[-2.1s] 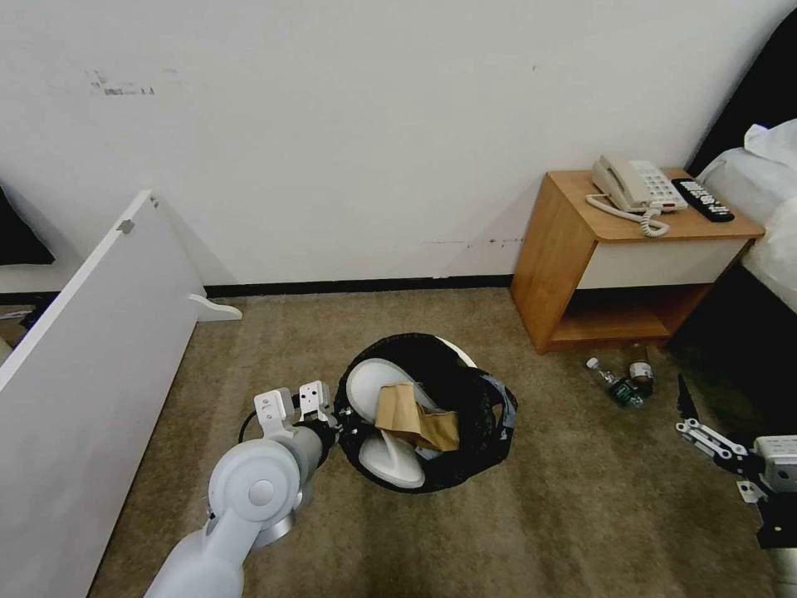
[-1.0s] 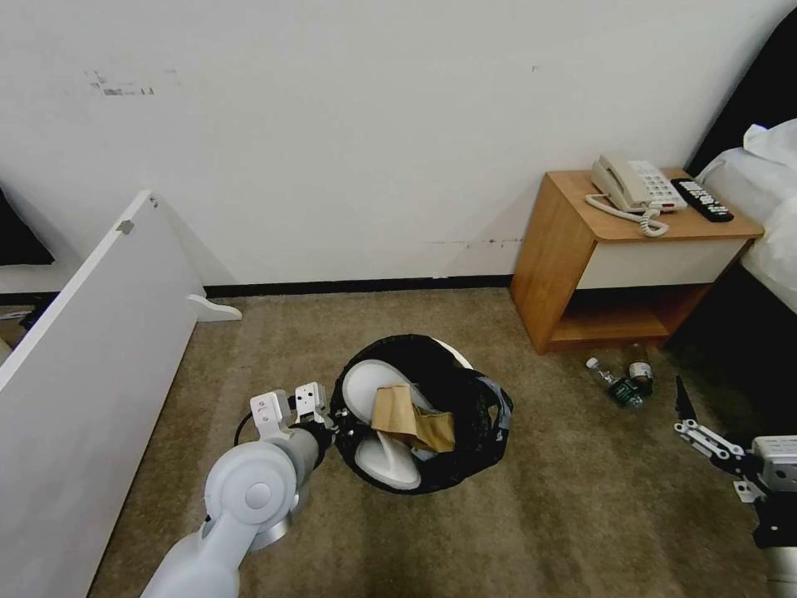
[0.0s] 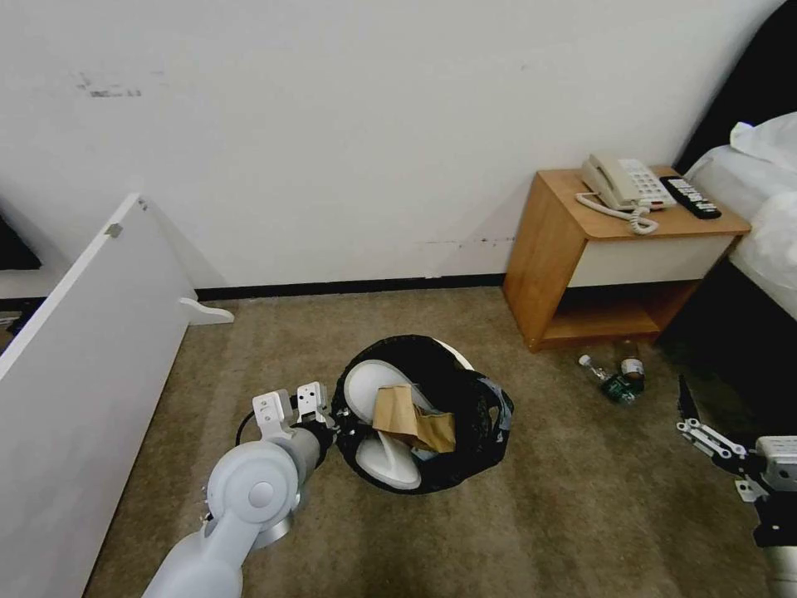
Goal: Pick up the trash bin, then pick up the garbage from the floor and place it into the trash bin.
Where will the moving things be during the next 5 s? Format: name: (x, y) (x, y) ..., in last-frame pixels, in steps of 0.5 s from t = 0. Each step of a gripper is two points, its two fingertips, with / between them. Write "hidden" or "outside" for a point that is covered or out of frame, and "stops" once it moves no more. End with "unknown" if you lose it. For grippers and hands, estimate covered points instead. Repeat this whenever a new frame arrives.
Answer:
clear plastic bottle with green label: (609, 381) (550, 358) (532, 351) (537, 366) (542, 380) (547, 395) (554, 413) (562, 435) (571, 461) (581, 490) (591, 518)

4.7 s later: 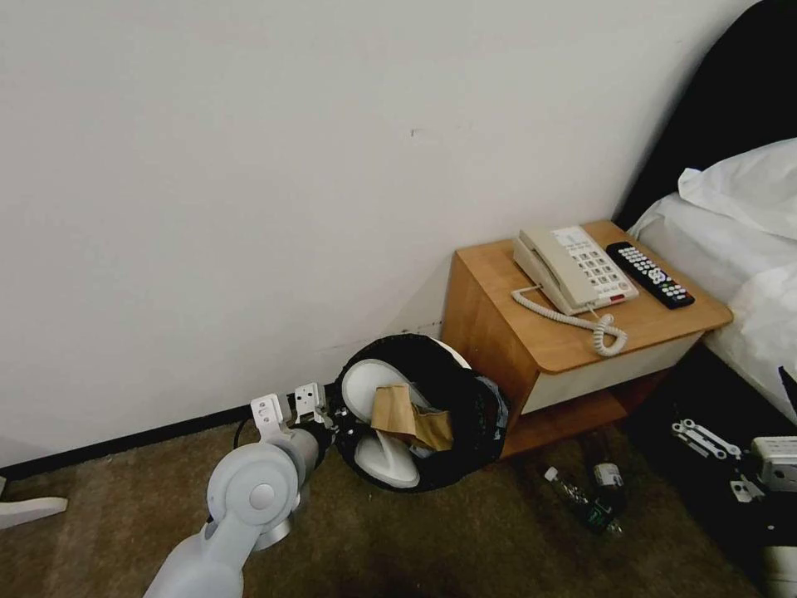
trash bin with black liner: (418, 412) (417, 414) (407, 431) (399, 436) (397, 431) (395, 427) (394, 423) (392, 421) (390, 420) stops
clear plastic bottle with green label: (585, 503) (595, 528) stops
robot's left gripper: (350, 410)/(350, 409) (348, 412)/(349, 412) (333, 426)/(333, 426) (327, 428)/(327, 428) (327, 426)/(327, 426) (324, 420)/(325, 420) (325, 415)/(325, 415) (323, 413)/(324, 413) (321, 411)/(322, 411) (320, 413)/(320, 413) (318, 420)/(319, 420)
robot's right gripper: (783, 376)/(678, 383) (776, 381)/(673, 389) (763, 394)/(664, 404) (748, 407)/(657, 419) (723, 420)/(644, 436) (684, 438)/(615, 456) (653, 438)/(598, 461) (644, 452)/(596, 477) (636, 463)/(594, 491) (630, 469)/(589, 495) (626, 491)/(585, 516)

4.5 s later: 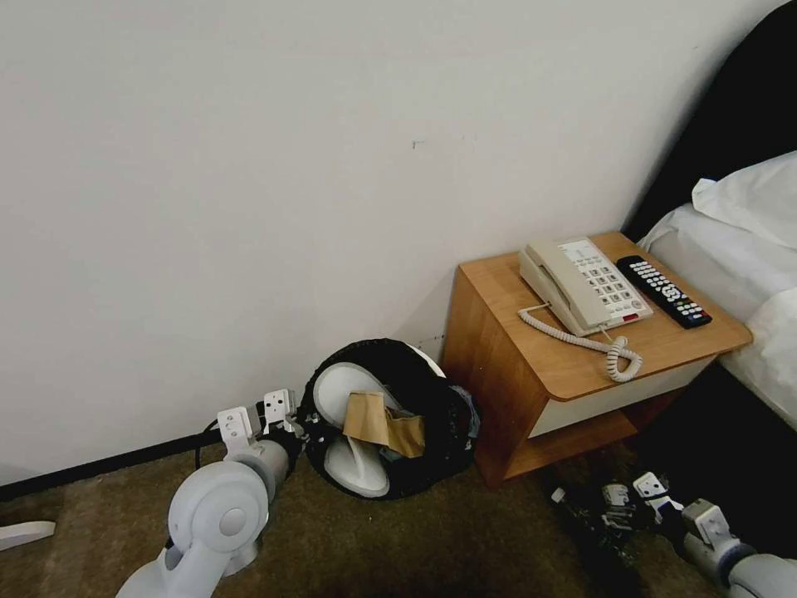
trash bin with black liner: (389, 419) (385, 421) (382, 423) (379, 425) (378, 425) (376, 423) (374, 421) stops
robot's right gripper: (630, 469)/(589, 495) (626, 491)/(585, 516) (619, 494)/(576, 513) (622, 509)/(577, 523) (620, 523)/(575, 535) (614, 525)/(569, 537) (618, 520)/(573, 532) (616, 520)/(572, 531) (599, 518)/(560, 528) (585, 524)/(569, 528) (583, 522)/(574, 524)

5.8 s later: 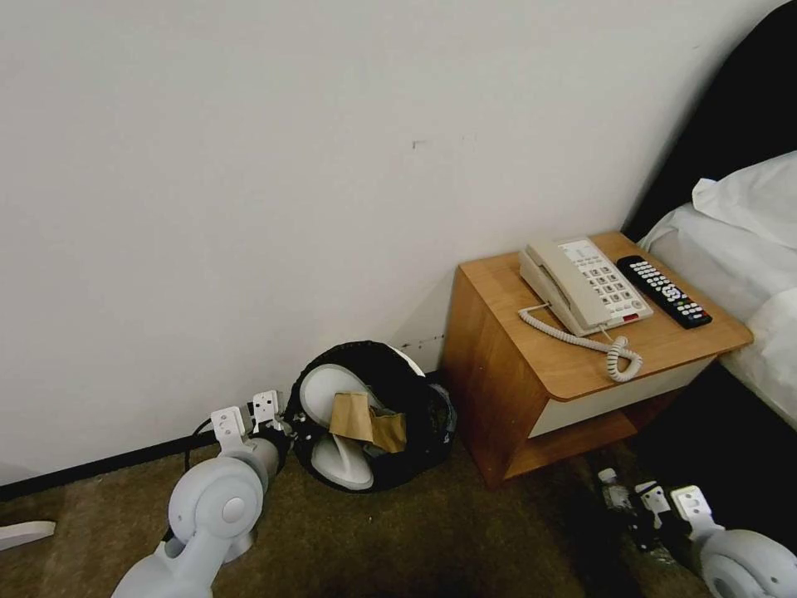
trash bin with black liner: (370, 416) (372, 417) (376, 423) (380, 429) (384, 434) (384, 436) (384, 435) stops
clear plastic bottle with green label: (636, 518) (661, 511) (650, 503) (638, 495) (627, 486) (619, 472) (614, 456) (611, 442) (606, 444) (601, 453) (595, 461)
robot's left gripper: (306, 412)/(306, 412) (308, 412)/(308, 412) (316, 415)/(317, 415) stops
robot's right gripper: (632, 513)/(622, 515) (659, 504)/(649, 508) (650, 493)/(640, 499) (632, 489)/(622, 495) (622, 475)/(612, 482) (612, 454)/(603, 461) (604, 432)/(594, 440) (600, 408)/(590, 416) (593, 413)/(584, 420) (590, 436)/(582, 444) (586, 447)/(578, 455)

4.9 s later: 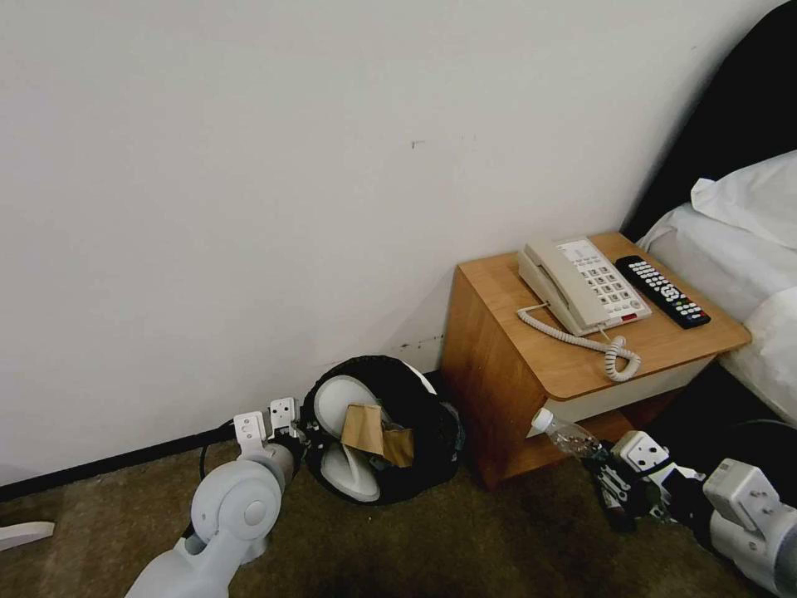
trash bin with black liner: (381, 430) (380, 429) (376, 431) (370, 437) stops
clear plastic bottle with green label: (596, 461) (590, 460) (579, 449) (568, 444) (573, 442) (562, 431) (545, 417) (526, 397) (503, 345) (479, 324) (455, 308)
robot's left gripper: (316, 421)/(317, 421) (315, 420)/(315, 420) (314, 421)/(314, 421) (305, 426)/(305, 426) (304, 425)/(304, 425) (303, 425)/(303, 425) (303, 426)/(303, 426) (302, 426)/(302, 426) (303, 427)/(303, 427) (300, 424)/(301, 424) (296, 426)/(296, 426)
robot's right gripper: (588, 444)/(581, 452) (579, 442)/(571, 450) (562, 426)/(554, 435) (555, 424)/(548, 432) (557, 422)/(549, 431) (547, 414)/(540, 423) (531, 399)/(525, 409) (516, 382)/(509, 392) (499, 329)/(491, 338) (473, 300)/(466, 310) (446, 293)/(439, 304)

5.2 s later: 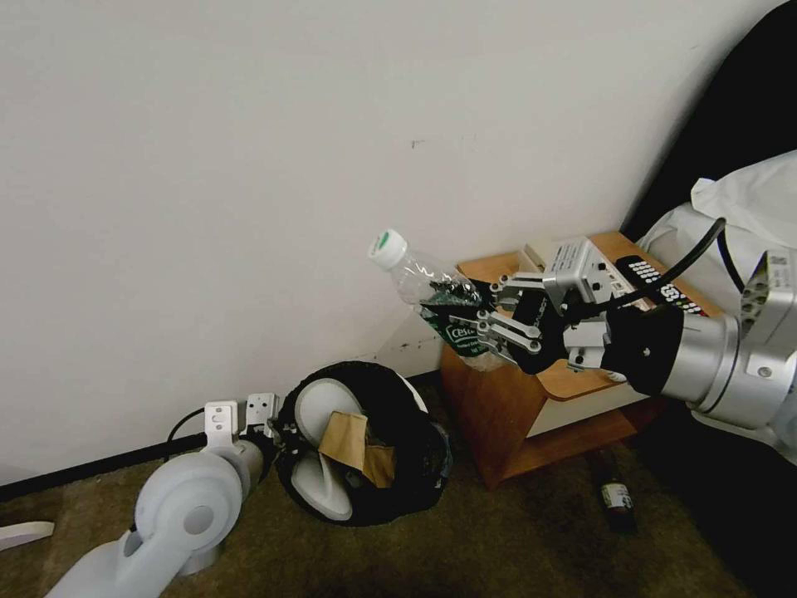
trash bin with black liner: (364, 442) (365, 448) (376, 451) (386, 452) (393, 457) (398, 460) (407, 461) (413, 460) (416, 460) stops
clear plastic bottle with green label: (445, 303) (426, 308) (404, 345) (380, 395) (376, 424) (385, 426) (402, 421) (413, 421) (414, 427) (410, 457) (406, 500)
robot's left gripper: (294, 422)/(294, 422) (296, 422)/(296, 422) (308, 423)/(308, 423) (315, 424)/(316, 424) (322, 427)/(322, 427) (325, 429)/(326, 429) (332, 431)/(333, 431) (339, 430)/(340, 430) (341, 432)/(341, 432) stops
robot's right gripper: (439, 284)/(432, 297) (421, 294)/(415, 308) (396, 330)/(391, 346) (372, 382)/(369, 400) (367, 416)/(364, 436) (385, 407)/(383, 424) (401, 398)/(400, 413) (405, 408)/(404, 422) (406, 416)/(406, 431) (408, 404)/(406, 446) (410, 399)/(408, 455)

